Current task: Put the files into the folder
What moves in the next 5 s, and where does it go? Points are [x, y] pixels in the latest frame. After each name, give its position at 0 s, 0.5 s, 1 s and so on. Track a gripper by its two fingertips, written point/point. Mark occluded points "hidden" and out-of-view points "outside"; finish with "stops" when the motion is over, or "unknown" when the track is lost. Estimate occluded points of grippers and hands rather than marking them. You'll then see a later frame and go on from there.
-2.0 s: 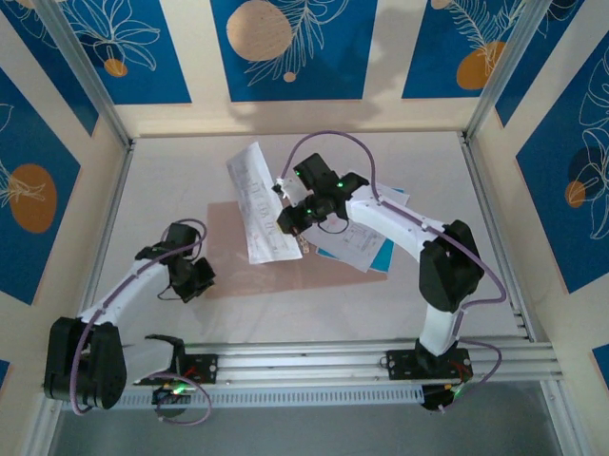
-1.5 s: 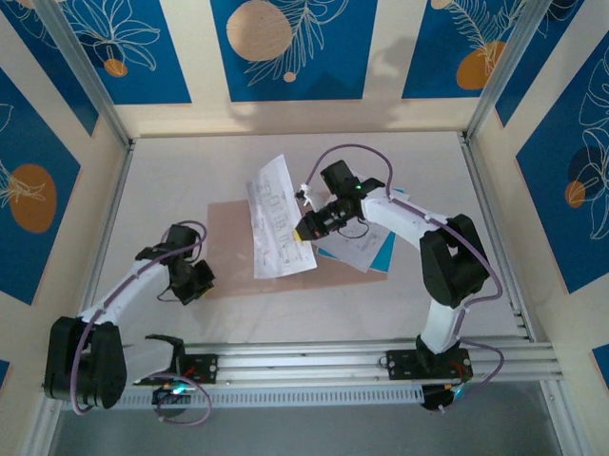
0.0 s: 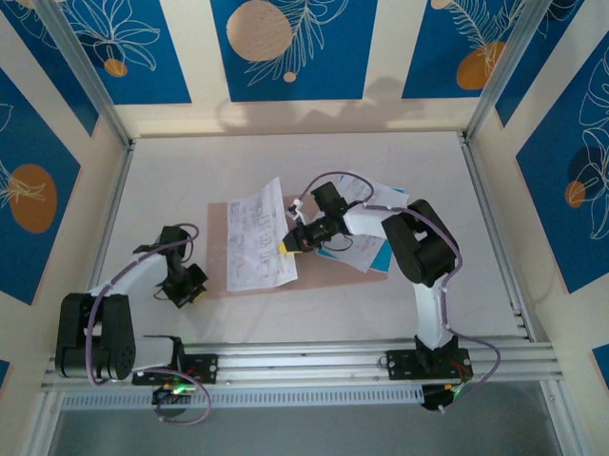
white sheet with printed drawings: [258, 238] [254, 239] [249, 240] [244, 241] [245, 244] stops
robot's left gripper: [201, 295]/[201, 295] [201, 295]/[201, 295] [201, 295]/[201, 295] [201, 295]/[201, 295] [201, 295]/[201, 295] [203, 284]/[203, 284] [242, 274]/[242, 274] [265, 279]/[265, 279] stops
robot's right gripper: [281, 251]/[281, 251] [273, 250]/[273, 250] [268, 254]/[268, 254] [267, 257]/[268, 257] [267, 260]/[267, 260] [266, 255]/[276, 258] [304, 228]/[314, 233] [302, 249]/[306, 251] [299, 253]/[299, 253] stops

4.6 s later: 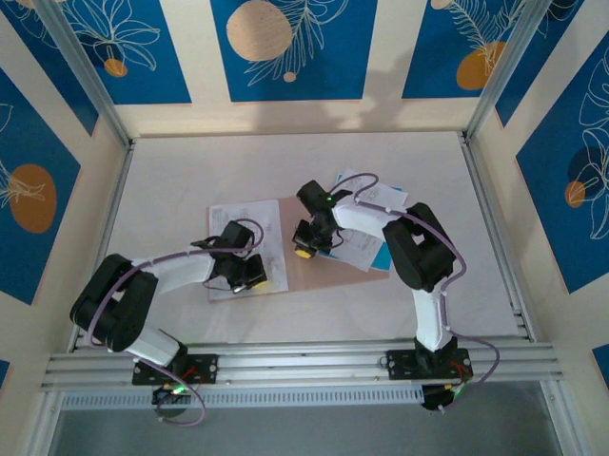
robot's left gripper: [264, 282]/[264, 282] [263, 283]/[263, 283] [261, 284]/[261, 284] [260, 286]/[260, 286] [259, 286]/[259, 286] [254, 282]/[255, 281] [306, 262]/[314, 258] [319, 264]/[327, 260] [328, 261]/[329, 261] [323, 262]/[323, 262] [319, 263]/[325, 260]
robot's right gripper: [302, 253]/[302, 253] [303, 254]/[304, 255] [304, 254]/[305, 254] [309, 239]/[310, 239] [298, 228]/[315, 237] [329, 232]/[342, 241] [351, 244]/[364, 251] [357, 243]/[368, 249] [356, 243]/[367, 250] [359, 245]/[370, 251] [363, 246]/[375, 252]

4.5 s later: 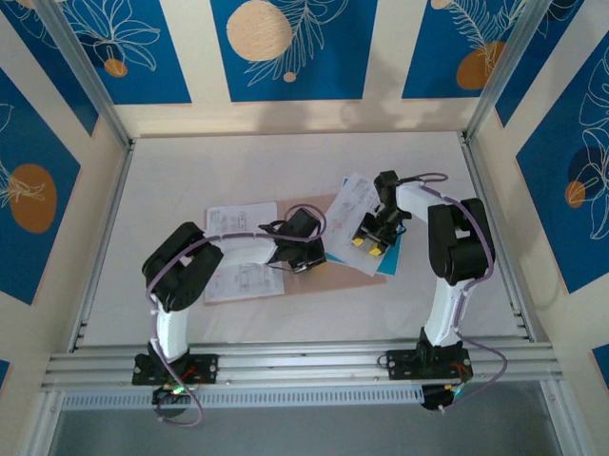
white printed sheet with red stamp: [363, 222] [365, 223] [367, 223] [367, 223] [367, 222] [371, 224] [376, 228] [373, 233] [366, 239] [359, 240] [356, 241]
blue booklet: [366, 224] [368, 224] [369, 223] [370, 223] [370, 222] [369, 224] [367, 227] [364, 231] [357, 236] [351, 238] [347, 239]
robot's left gripper: [323, 262]/[323, 262] [319, 263]/[325, 260] [325, 257]/[331, 254] [322, 259]/[329, 256] [330, 254]/[331, 253] [329, 256]/[329, 256] [324, 260]/[324, 260] [321, 263]/[321, 263] [313, 273]/[313, 273] [313, 279]/[313, 279] [316, 278]/[316, 278]
robot's right gripper: [359, 245]/[370, 251] [363, 246]/[375, 252] [363, 246]/[375, 252] [363, 246]/[375, 252] [363, 246]/[375, 252] [365, 246]/[377, 252] [378, 252]/[391, 258] [362, 227]/[375, 231] [348, 234]/[360, 238] [352, 229]/[365, 233] [361, 235]/[374, 239]

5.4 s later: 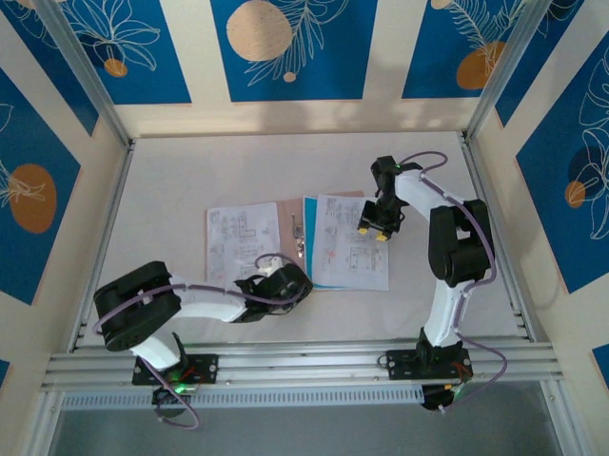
white printed sheet with red stamp: [351, 242] [349, 241] [347, 241] [346, 240] [343, 242] [340, 241] stops
robot's left gripper: [309, 283]/[309, 283] [309, 283]/[309, 283] [313, 286]/[313, 286] [309, 289]/[313, 283] [309, 289]/[313, 283] [309, 289]/[313, 283] [308, 287]/[312, 283] [308, 286]/[310, 284] [296, 284]/[304, 276] [252, 272]/[253, 271] [244, 290]/[244, 290]
robot's right gripper: [364, 233]/[377, 237] [355, 234]/[367, 238] [341, 231]/[353, 234] [335, 237]/[347, 240] [332, 240]/[344, 242] [329, 237]/[341, 239] [326, 238]/[338, 240] [325, 238]/[338, 240] [320, 230]/[336, 232] [309, 213]/[311, 213] [294, 210]/[295, 211]

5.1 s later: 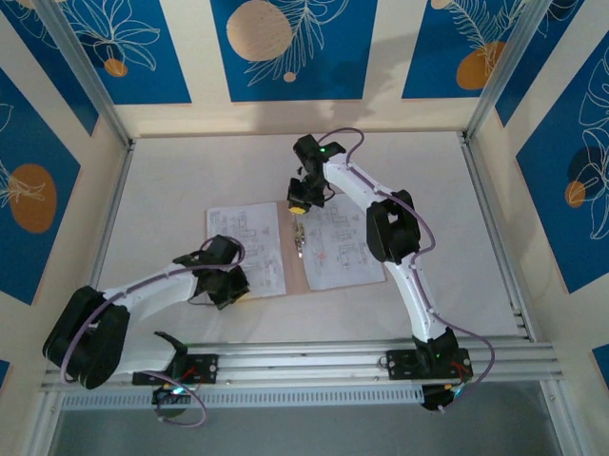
brown folder with metal clip: [289, 245] [290, 245] [291, 244] [306, 235] [318, 229] stops
white sheet with printed drawings: [245, 251] [246, 250] [248, 250] [266, 250] [284, 251] [293, 252] stops
white printed sheet with red stamp: [338, 241] [339, 241] [340, 239] [350, 220] [354, 204] stops
robot's left gripper: [244, 293]/[244, 293] [245, 292]/[245, 292] [244, 290]/[244, 290] [265, 291]/[265, 291] [311, 285]/[311, 285] [326, 283]/[326, 283] [327, 283]/[327, 283] [327, 283]/[327, 283] [327, 283]/[327, 283] [327, 283]/[327, 283] [319, 288]/[319, 288]
robot's right gripper: [293, 211]/[294, 212] [292, 218]/[293, 218] [301, 233]/[302, 233] [330, 219]/[336, 223] [335, 219]/[342, 229] [335, 209]/[341, 220] [334, 210]/[338, 217] [334, 214]/[338, 220] [335, 216]/[338, 220] [336, 217]/[336, 218] [339, 223]/[339, 224]

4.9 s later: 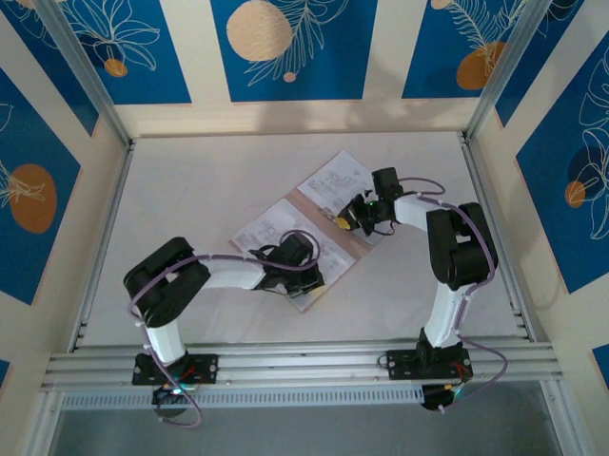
brown folder with metal clip: [321, 226] [323, 233] [324, 240] [325, 244] stops
white sheet with printed drawings: [293, 252] [291, 257] [289, 262] [287, 265] [287, 265] [287, 264] [287, 264] [286, 264] [287, 264] [283, 259] [276, 254]
white printed sheet with red stamp: [352, 197] [358, 207] [364, 217] [367, 223] [367, 223] [366, 221] [366, 221] [364, 220] [367, 222] [369, 229] [369, 237]
robot's left gripper: [322, 286]/[322, 286] [313, 297]/[313, 297] [301, 310]/[301, 310] [297, 313]/[297, 313] [297, 313]/[297, 313] [297, 313]/[297, 313] [297, 314]/[297, 314] [296, 314]/[296, 314] [295, 314]/[295, 314] [290, 313]/[290, 313] [262, 297]/[262, 297]
robot's right gripper: [338, 220]/[338, 221] [341, 233]/[342, 233] [341, 247]/[341, 248] [342, 248]/[342, 248] [343, 248]/[343, 249] [344, 249]/[344, 249] [344, 250]/[344, 251] [342, 249]/[342, 250] [344, 249]/[351, 257] [348, 231]/[355, 240] [352, 242]/[357, 247]

